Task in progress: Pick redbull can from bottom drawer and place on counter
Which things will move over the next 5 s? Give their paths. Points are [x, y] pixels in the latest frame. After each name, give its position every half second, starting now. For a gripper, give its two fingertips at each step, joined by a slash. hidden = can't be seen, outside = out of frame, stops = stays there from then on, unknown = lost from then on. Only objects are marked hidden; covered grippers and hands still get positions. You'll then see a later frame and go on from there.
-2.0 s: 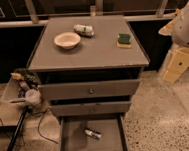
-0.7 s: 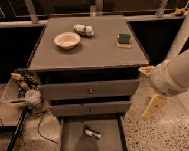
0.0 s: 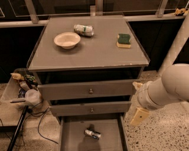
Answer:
robot gripper: [133, 83]/[132, 124] [131, 84]/[130, 126] [125, 90]/[123, 132] [121, 99]/[120, 140] [118, 109]/[118, 148] [115, 113]/[114, 148] [113, 115]/[110, 146] [112, 115]/[109, 146] [107, 117]/[105, 146] [105, 120]/[103, 149] [103, 123]/[101, 150]

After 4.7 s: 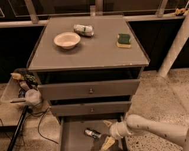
robot gripper: [104, 121]/[102, 150] [103, 124]/[100, 150] [101, 126]/[98, 150] [101, 124]/[95, 150] [100, 122]/[94, 147] [100, 124]/[93, 148] [99, 125]/[92, 149] [98, 126]/[92, 150] [98, 127]/[91, 150] [96, 130]/[91, 144] [95, 132]/[91, 142]

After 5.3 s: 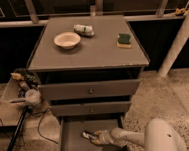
redbull can: [90, 136] [94, 135] [98, 133] [100, 128] [102, 122] [104, 118] [105, 117] [114, 112] [123, 103] [128, 92] [125, 78]
robot gripper: [94, 133]/[91, 141] [98, 132]/[95, 140] [102, 130]/[100, 139] [104, 124]/[102, 134] [106, 118]/[105, 128] [108, 114]/[107, 124] [109, 113]/[107, 123] [117, 108]/[116, 118] [127, 98]/[126, 110] [133, 87]/[131, 100] [129, 73]/[127, 86]

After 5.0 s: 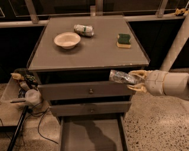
redbull can: [125, 78] [123, 75] [119, 66] [115, 55] [111, 48] [106, 46] [102, 44] [100, 41] [99, 37] [100, 39] [101, 41]
robot gripper: [129, 73]/[127, 86] [127, 70]/[126, 83] [123, 61]/[121, 73] [119, 50]/[119, 63] [116, 43]/[115, 56] [112, 42]/[110, 54] [107, 41]/[105, 52] [106, 37]/[103, 48] [105, 34]/[101, 44] [106, 36]/[102, 46] [107, 38]/[103, 47]

